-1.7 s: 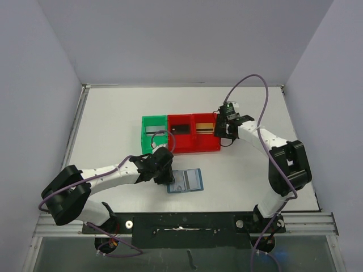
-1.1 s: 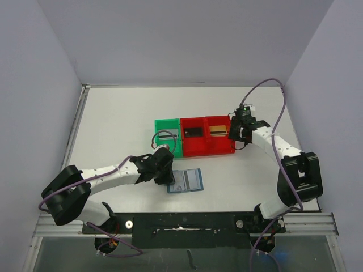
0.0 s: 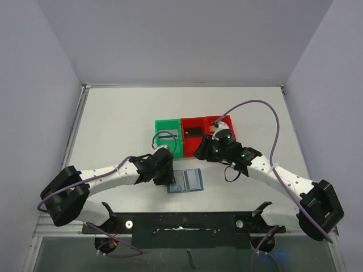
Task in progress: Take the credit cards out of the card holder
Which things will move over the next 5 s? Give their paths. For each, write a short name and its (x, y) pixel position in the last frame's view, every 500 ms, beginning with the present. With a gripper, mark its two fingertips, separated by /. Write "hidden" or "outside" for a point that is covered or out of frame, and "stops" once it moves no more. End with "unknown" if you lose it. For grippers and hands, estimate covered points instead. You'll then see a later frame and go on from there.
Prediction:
silver printed credit card: (177, 181) (177, 181) (177, 181) (179, 181) (180, 180) (182, 180) (184, 180) (186, 179) stops
robot's left gripper: (171, 183)/(175, 183) (170, 184)/(172, 184) (170, 185)/(172, 185) (171, 185)/(172, 184) (173, 184)/(174, 184) (175, 184)/(175, 184) (175, 184)/(175, 184) (176, 184)/(176, 184) (176, 183)/(176, 183) (175, 184)/(176, 183) (175, 178)/(181, 177)
robot's right gripper: (194, 154)/(200, 155) (182, 171)/(186, 172) (179, 177)/(184, 179) (180, 180)/(185, 181) (182, 180)/(185, 181) (183, 180)/(186, 181) (186, 181)/(186, 181) (190, 178)/(190, 178) (193, 178)/(193, 178) stops

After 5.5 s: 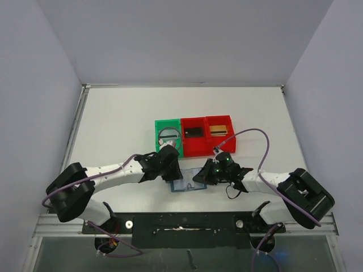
silver printed credit card: (188, 179) (188, 179) (188, 179) (189, 178) (194, 173) (199, 164) (199, 163) (197, 161) (190, 151) (183, 141) hidden
robot's left gripper: (181, 178)/(182, 178) (179, 182)/(179, 182) (179, 182)/(179, 182) (179, 182)/(179, 182) (178, 182)/(178, 182) (173, 177)/(179, 176) (178, 179)/(183, 178) (170, 179)/(176, 177) (150, 160)/(162, 155) (120, 154)/(133, 147) (113, 159)/(127, 152)
robot's right gripper: (193, 179)/(193, 179) (191, 178)/(192, 178) (188, 176)/(189, 177) (189, 175)/(189, 175) (195, 168)/(195, 168) (200, 163)/(200, 163) (201, 163)/(201, 163) (199, 163)/(199, 163) (192, 160)/(192, 160) (186, 144)/(186, 144) (171, 135)/(171, 135)

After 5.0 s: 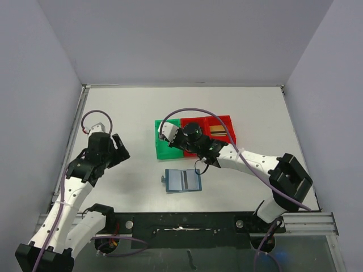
robot's left gripper: (113, 159)/(127, 152) (111, 157)/(125, 150) (110, 157)/(124, 149) (108, 157)/(122, 149) (109, 157)/(123, 149) (110, 156)/(124, 148) (127, 154)/(140, 148) (158, 160)/(170, 157) (175, 170)/(186, 168) (176, 172)/(187, 170) (178, 176)/(186, 173)
robot's right gripper: (171, 136)/(171, 136) (167, 134)/(167, 134) (168, 132)/(168, 132) (168, 134)/(169, 130) (169, 136)/(169, 129) (172, 125)/(183, 111) (205, 139)/(221, 141) (204, 159)/(215, 165) (197, 165)/(208, 173) (199, 171)/(205, 178) (193, 172)/(196, 174)

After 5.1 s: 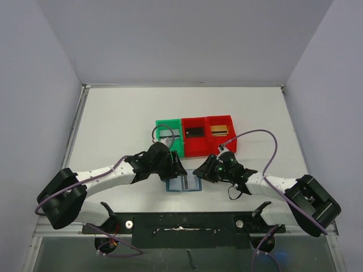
silver card with black stripe: (190, 180) (189, 180) (188, 180) (187, 180) (186, 180) (184, 180) (182, 180) (181, 180) stops
robot's left gripper: (179, 176)/(186, 174) (179, 182)/(184, 180) (182, 182)/(184, 181) (182, 181)/(182, 181) (180, 180)/(180, 180) (178, 181)/(178, 181) (176, 181)/(176, 181) (175, 182)/(175, 182) (174, 182)/(174, 182) (171, 182)/(172, 182) (173, 182)/(177, 179)
robot's right gripper: (194, 173)/(196, 175) (193, 176)/(195, 177) (193, 176)/(194, 177) (194, 176)/(194, 177) (194, 175)/(196, 176) (187, 177)/(189, 177) (189, 176)/(191, 177) (186, 174)/(188, 175) (183, 176)/(185, 177) stops

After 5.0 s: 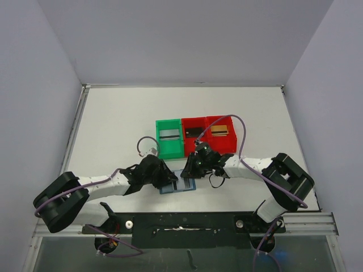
silver card with black stripe: (178, 181) (179, 181) (180, 181) (176, 182) (174, 182) (174, 182) (173, 181) (170, 177) (168, 174) (176, 166) (179, 164)
robot's left gripper: (173, 182)/(177, 179) (173, 182)/(176, 179) (175, 181)/(175, 181) (170, 182)/(170, 182) (169, 183)/(169, 183) (168, 182)/(169, 180) (170, 181)/(171, 180) (165, 179)/(165, 179) (169, 172)/(169, 172) (175, 164)/(175, 164) (178, 162)/(178, 162)
robot's right gripper: (181, 176)/(183, 177) (181, 176)/(183, 177) (181, 176)/(183, 176) (181, 176)/(183, 176) (179, 176)/(181, 177) (176, 181)/(178, 181) (176, 181)/(178, 181) (181, 171)/(187, 173) (195, 161)/(205, 166) (190, 160)/(196, 163) (184, 161)/(187, 161)

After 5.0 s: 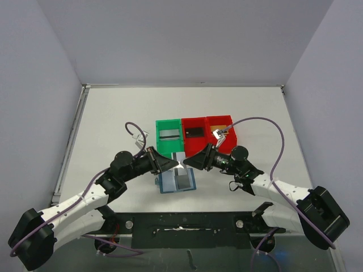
silver card with black stripe: (179, 164) (179, 164) (179, 164) (182, 160) (182, 149) (174, 135) hidden hidden hidden hidden hidden
robot's left gripper: (178, 162)/(178, 162) (178, 163)/(178, 163) (179, 163)/(179, 163) (172, 164)/(178, 162) (143, 153)/(156, 149) (109, 151)/(121, 143) (106, 148)/(120, 141) (104, 147)/(117, 140) (103, 147)/(116, 140) (99, 147)/(112, 139) (98, 147)/(111, 139)
robot's right gripper: (184, 161)/(187, 161) (183, 162)/(184, 162) (182, 163)/(182, 163) (183, 163)/(183, 163) (188, 147)/(188, 147) (178, 134)/(178, 134) (170, 131)/(170, 131) (168, 128)/(168, 128) (169, 129)/(169, 129) (170, 132)/(170, 131) (170, 135)/(170, 130)

